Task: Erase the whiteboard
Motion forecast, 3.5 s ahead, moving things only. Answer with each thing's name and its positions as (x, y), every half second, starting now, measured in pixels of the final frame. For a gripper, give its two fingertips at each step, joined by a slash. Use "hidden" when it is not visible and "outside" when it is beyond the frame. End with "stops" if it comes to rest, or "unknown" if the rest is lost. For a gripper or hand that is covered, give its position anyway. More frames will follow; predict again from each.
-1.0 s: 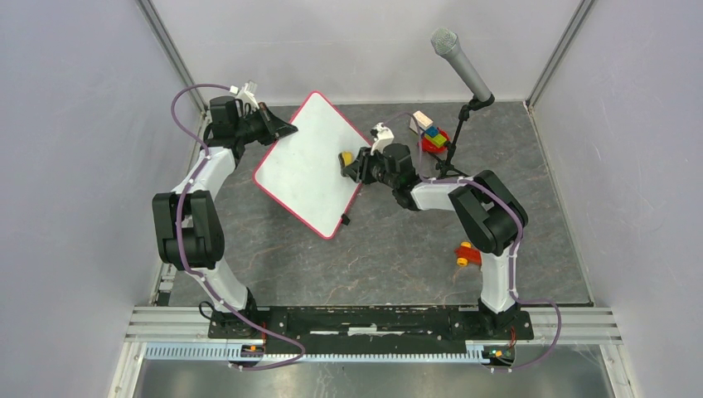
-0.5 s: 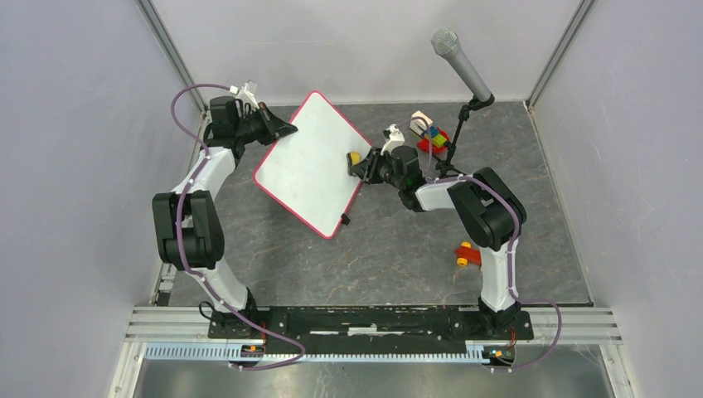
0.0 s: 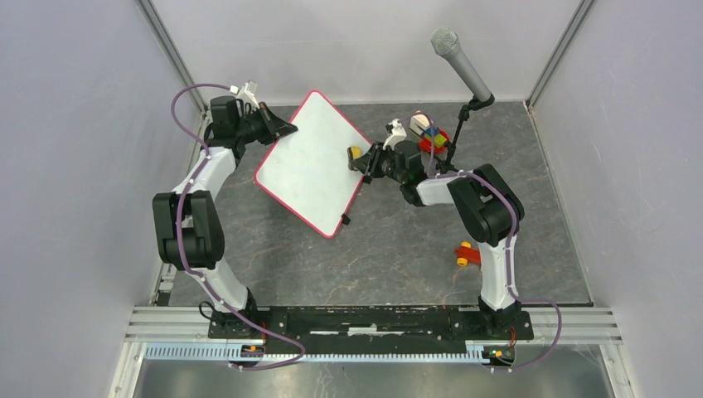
yellow bone-shaped eraser: (355, 157) (367, 148) (382, 234) hidden (393, 254) stops
robot's left gripper: (296, 128)/(296, 128) (293, 136)/(299, 132) (279, 136)/(292, 129) (262, 131)/(278, 124) (270, 131)/(286, 126) (300, 127)/(317, 142) (212, 181)/(235, 216) (218, 181)/(244, 209)
robot's right gripper: (353, 162)/(359, 162) (365, 152)/(371, 149) (381, 247)/(387, 242) (391, 261)/(400, 253) (384, 248)/(408, 227) (442, 199)/(472, 175) (480, 191)/(514, 166) (482, 186)/(517, 168)

